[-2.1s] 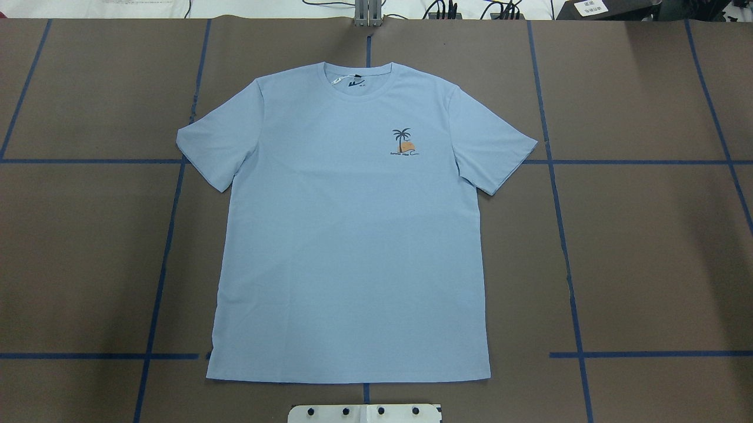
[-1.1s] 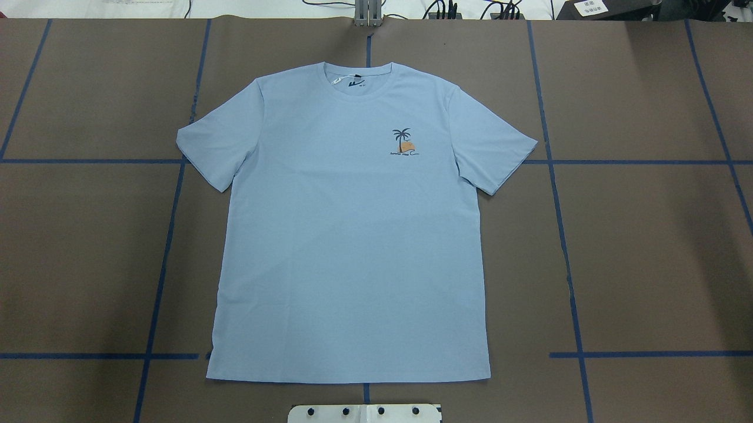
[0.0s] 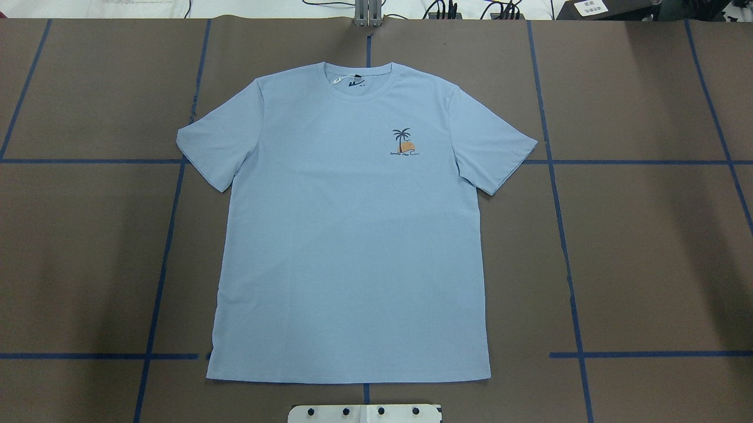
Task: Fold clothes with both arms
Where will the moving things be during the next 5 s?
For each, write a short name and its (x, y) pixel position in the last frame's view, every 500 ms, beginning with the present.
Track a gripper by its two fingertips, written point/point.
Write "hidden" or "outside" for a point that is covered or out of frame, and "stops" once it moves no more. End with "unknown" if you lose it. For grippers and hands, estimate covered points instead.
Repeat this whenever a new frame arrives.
robot's right gripper: outside outside outside (674, 85)/(715, 81) (561, 104)/(599, 103) (520, 128)/(550, 126) (515, 135)/(539, 134) (515, 140)/(535, 139) (521, 139)/(525, 139) (508, 129)/(509, 129) (463, 112)/(464, 112)

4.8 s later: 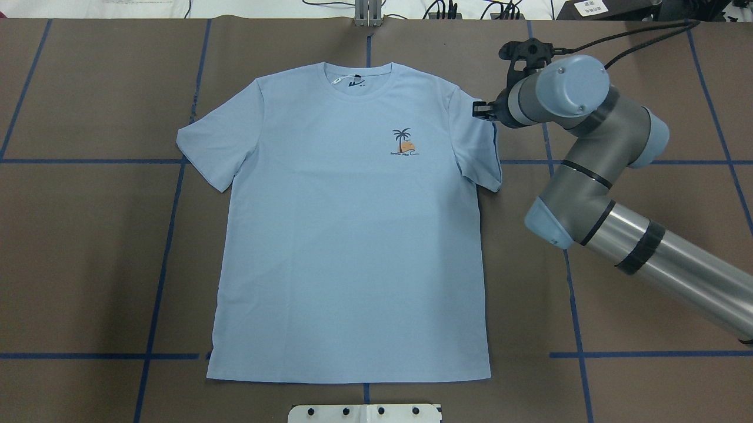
robot's left gripper: outside outside outside outside outside (17, 75)/(53, 81) (122, 102)/(151, 101) (164, 122)/(188, 120) (169, 122)/(191, 120) (174, 127)/(196, 125) (180, 134)/(199, 133)
robot's right gripper: (487, 117)/(488, 117) (431, 114)/(432, 114) (400, 136)/(413, 136) (379, 114)/(420, 115) (432, 61)/(479, 59) (542, 36)/(588, 27) (607, 33)/(650, 22) (612, 36)/(655, 25) stops

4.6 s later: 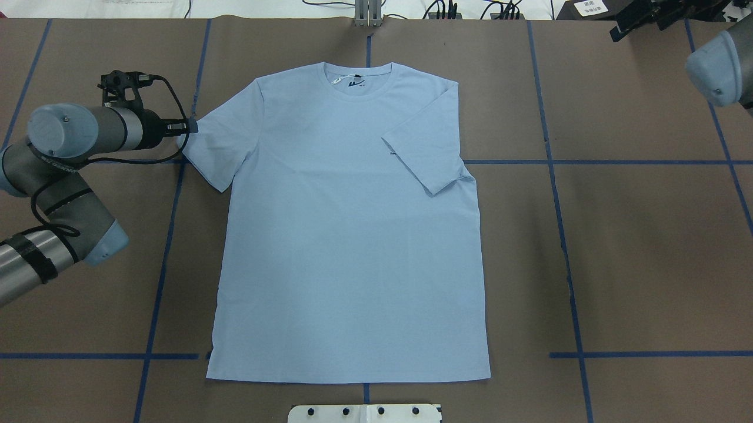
robot's left gripper: (175, 129)/(197, 127) (181, 135)/(199, 134) (195, 132)/(199, 132) (252, 136)/(253, 136) (291, 143)/(292, 143) (292, 138)/(294, 137) (284, 140)/(312, 140) (245, 163)/(288, 166) (203, 215)/(248, 215) (209, 306)/(246, 299) (203, 360)/(232, 352)
robot's right gripper: (613, 37)/(656, 26) (614, 37)/(656, 26) (613, 38)/(656, 27) (613, 38)/(656, 27) (613, 39)/(656, 28) (610, 41)/(653, 30) (585, 69)/(628, 59) (528, 149)/(575, 148) (496, 249)/(540, 257) (487, 326)/(523, 335) (480, 343)/(517, 351)

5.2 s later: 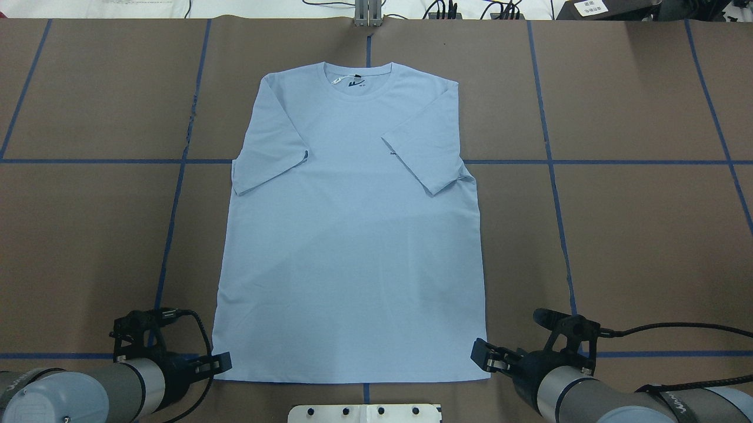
light blue t-shirt: (353, 233) (353, 233) (353, 233) (353, 233) (353, 233) (353, 233) (353, 233) (353, 233) (353, 233) (353, 233) (351, 250)
robot's left gripper: (200, 366)/(229, 358) (201, 368)/(226, 362) (201, 370)/(225, 364) (207, 370)/(222, 367) (211, 371)/(219, 370) (214, 373)/(216, 372) (220, 373)/(220, 373) (225, 373)/(225, 373) stops
robot's right gripper: (478, 344)/(515, 353) (476, 345)/(514, 353) (474, 347)/(512, 355) (472, 348)/(510, 356) (471, 350)/(510, 358) (470, 354)/(506, 362) (461, 362)/(482, 370) (469, 359)/(492, 368) (474, 363)/(498, 372) (478, 366)/(489, 370) (482, 363)/(483, 363)

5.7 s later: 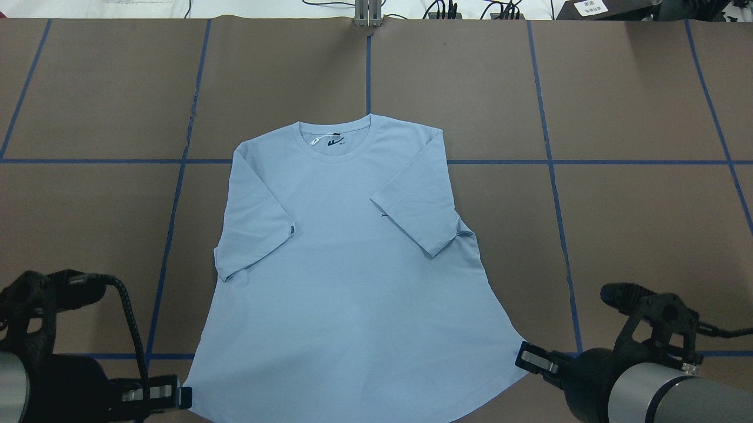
light blue t-shirt: (347, 286) (345, 237) (343, 207) stops
robot's left gripper: (188, 396)/(189, 396) (187, 268)/(188, 268) (191, 171)/(191, 171) (218, 143)/(218, 143) (222, 141)/(222, 141) (223, 142)/(225, 142) (213, 154)/(239, 157) (199, 219)/(239, 221) (206, 245)/(236, 245) (217, 266)/(243, 266) (228, 272)/(239, 272)
robot's right gripper: (526, 354)/(527, 355) (500, 268)/(501, 268) (480, 168)/(481, 169) (465, 140)/(466, 140) (458, 144)/(458, 144) (453, 147)/(460, 148) (435, 138)/(468, 143) stops

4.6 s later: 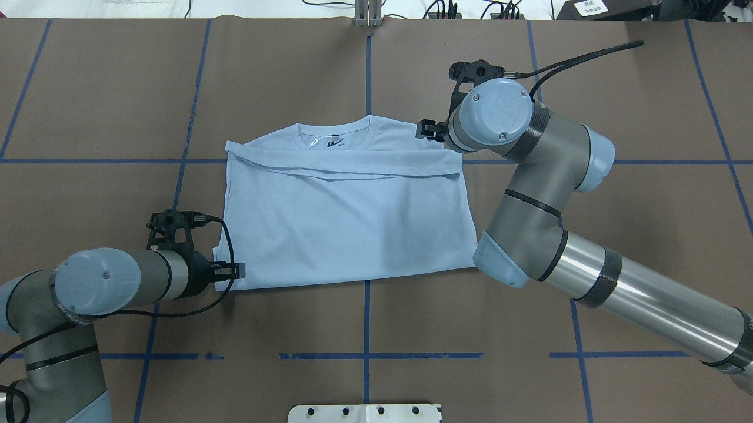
light blue t-shirt: (347, 207) (345, 207) (333, 208) (308, 196) (293, 182) (283, 168) (272, 153) stops
robot's left gripper: (219, 269)/(244, 269) (232, 272)/(233, 272) (210, 265)/(210, 265) (173, 197)/(174, 197) (177, 104)/(178, 104) (193, 64)/(195, 64) (179, 59)/(214, 68) (173, 61)/(212, 71) stops
robot's right gripper: (431, 136)/(474, 141) (431, 137)/(474, 142) (431, 137)/(475, 142) (431, 137)/(474, 142) (426, 135)/(469, 141) (419, 134)/(463, 140) (390, 134)/(430, 146) (358, 159)/(389, 176) (353, 179)/(378, 194) (359, 189)/(381, 201) (367, 194)/(369, 195)

